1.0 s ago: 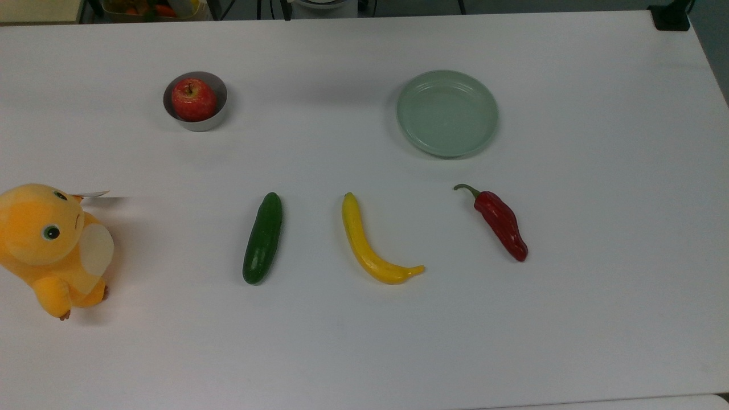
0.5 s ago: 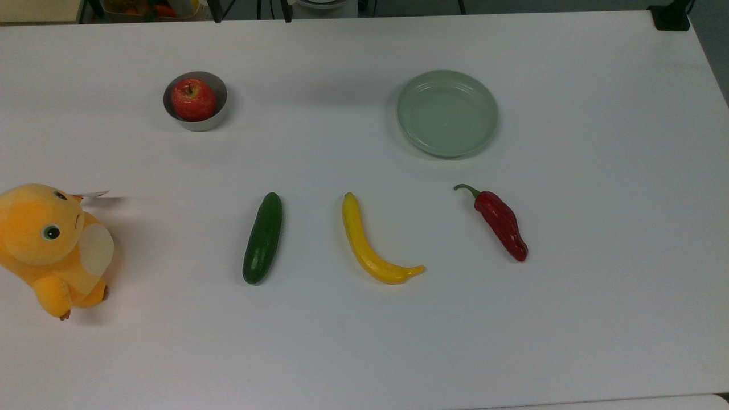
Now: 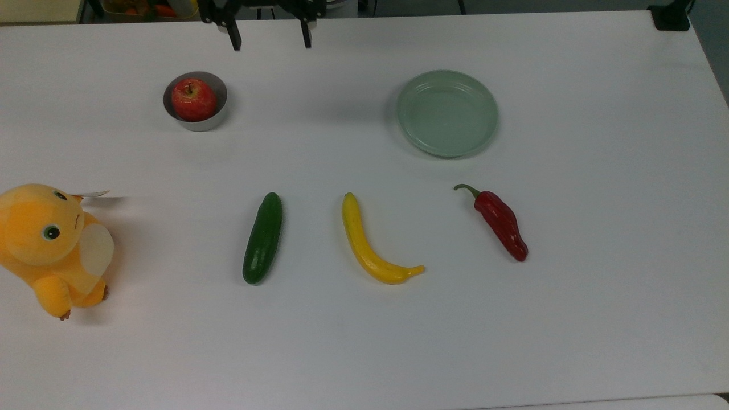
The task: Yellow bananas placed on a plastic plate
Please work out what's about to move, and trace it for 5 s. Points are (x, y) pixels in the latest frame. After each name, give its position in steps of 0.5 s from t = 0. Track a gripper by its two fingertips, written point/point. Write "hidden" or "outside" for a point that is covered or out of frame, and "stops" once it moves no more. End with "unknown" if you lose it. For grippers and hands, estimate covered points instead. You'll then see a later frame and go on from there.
yellow banana: (372, 248) (372, 248) (372, 248) (372, 248) (372, 248) (369, 252) (368, 247) (383, 176) (419, 99) (436, 103) (444, 113)
gripper: (240, 47)/(304, 44) (302, 134)/(365, 125) (329, 208)/(385, 204) (329, 235)/(380, 232) (330, 240)/(376, 238) (348, 243)/(362, 242) (348, 240)/(363, 240) (359, 164)/(375, 165) (398, 78)/(414, 79) (426, 72)/(439, 76) (438, 94)/(450, 100)

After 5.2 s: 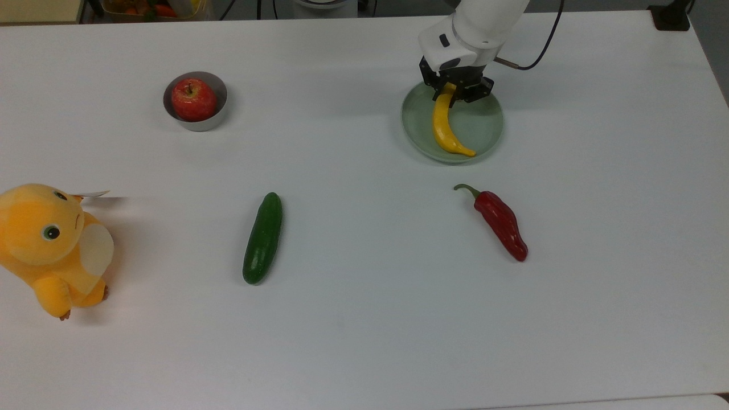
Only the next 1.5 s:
gripper: (438, 97)/(451, 103) (426, 86)/(463, 102) (407, 40)/(452, 65) outside/(373, 11)

